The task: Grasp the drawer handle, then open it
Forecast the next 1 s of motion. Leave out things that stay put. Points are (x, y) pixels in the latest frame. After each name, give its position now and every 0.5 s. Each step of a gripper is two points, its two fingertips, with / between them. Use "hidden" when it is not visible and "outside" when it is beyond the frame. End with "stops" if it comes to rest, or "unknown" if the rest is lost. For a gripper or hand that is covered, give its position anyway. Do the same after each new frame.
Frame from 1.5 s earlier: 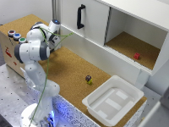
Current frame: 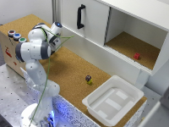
wooden drawer: (34, 44) (34, 44) (37, 46)
robot gripper: (42, 48)/(44, 52) (42, 50)/(44, 51) (45, 52)/(46, 53)

